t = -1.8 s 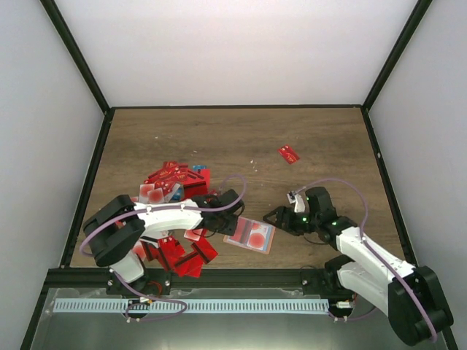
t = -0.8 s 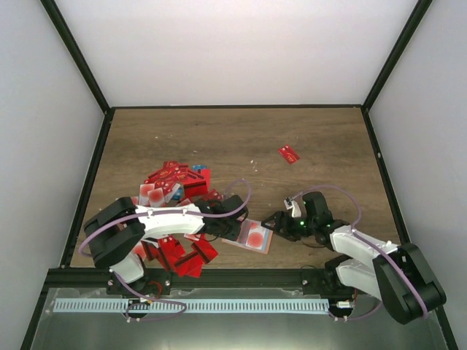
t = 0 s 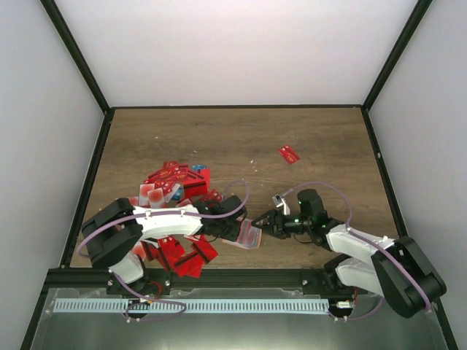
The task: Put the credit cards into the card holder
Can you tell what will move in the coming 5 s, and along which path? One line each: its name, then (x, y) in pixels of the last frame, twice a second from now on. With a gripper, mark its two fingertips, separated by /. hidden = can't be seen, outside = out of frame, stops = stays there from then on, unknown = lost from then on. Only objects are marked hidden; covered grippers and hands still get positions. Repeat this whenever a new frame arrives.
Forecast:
salmon-pink card holder: (243, 233) (238, 231) (236, 230) stops
robot's left gripper: (230, 230)/(237, 232) (224, 221)/(233, 223) (217, 221)/(226, 222) (213, 216)/(223, 217) (210, 223)/(220, 225) (214, 226)/(224, 228) (204, 216)/(215, 216) (200, 215)/(210, 214) (209, 218)/(217, 218) (216, 220)/(223, 220) (220, 222)/(226, 223)
robot's right gripper: (252, 223)/(259, 229) (242, 221)/(249, 226) (235, 221)/(243, 226) (233, 222)/(242, 226) (231, 220)/(240, 224) (231, 220)/(239, 224) (230, 221)/(239, 225) (229, 223)/(237, 226) (225, 225)/(233, 229) stops

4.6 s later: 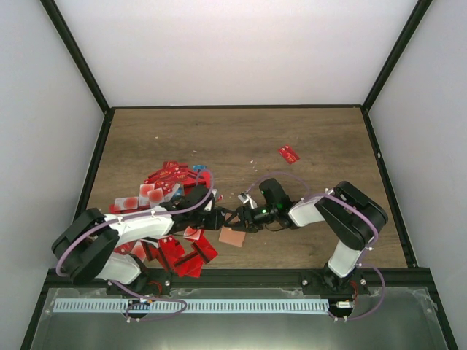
robot's left gripper: (218, 220)/(224, 221) (220, 222)/(226, 223) (219, 221)/(225, 222) (220, 223)/(226, 224) (215, 220)/(222, 220) (215, 232)/(221, 233) (219, 234)/(224, 234) stops
robot's right gripper: (225, 225)/(232, 228) (226, 226)/(232, 228) (227, 225)/(233, 227) (227, 223)/(231, 225) (226, 223)/(230, 224) (225, 220)/(230, 222) (223, 216)/(229, 218) (221, 218)/(227, 219) (217, 220)/(223, 221) stops

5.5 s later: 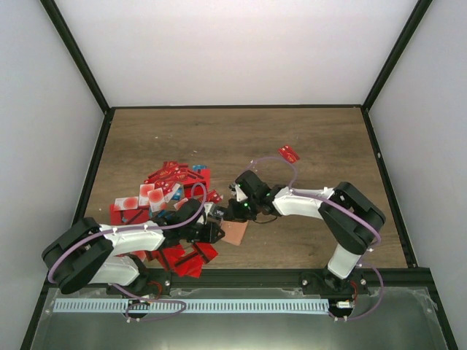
salmon-pink card holder: (234, 230) (235, 230) (234, 230) (235, 230) (238, 231) (240, 232) (242, 232) (242, 232) (241, 232) (245, 230) (246, 230)
robot's left gripper: (220, 234)/(224, 234) (219, 234)/(224, 234) (219, 234)/(224, 234) (219, 233)/(224, 233) (220, 220)/(226, 220) (227, 221)/(233, 221) (228, 222)/(233, 222) (229, 221)/(234, 222) (226, 223)/(231, 223) (219, 218)/(228, 220) (198, 179)/(225, 182)
robot's right gripper: (224, 218)/(224, 218) (227, 219)/(227, 219) (230, 222)/(230, 222) (232, 226)/(232, 226) (234, 228)/(234, 228) (235, 227)/(235, 227) (239, 230)/(239, 230) (241, 230)/(241, 230) (240, 230)/(240, 230) (236, 226)/(245, 226) (243, 176)/(268, 175)

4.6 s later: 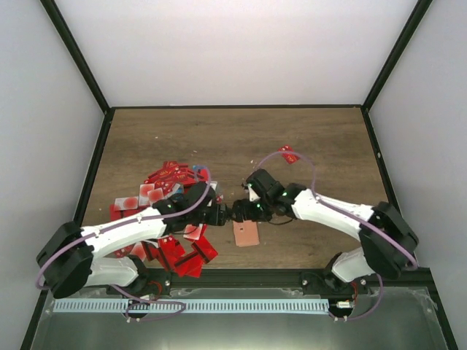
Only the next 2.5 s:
robot's left gripper: (212, 210)/(230, 213) (186, 167)/(214, 170) (120, 173)/(150, 165) (116, 185)/(143, 177) (119, 175)/(145, 168) (122, 163)/(148, 159)
robot's right gripper: (230, 216)/(248, 216) (254, 165)/(280, 163) (307, 172)/(337, 174) (313, 175)/(342, 176) (306, 165)/(332, 163) (304, 162)/(329, 159)

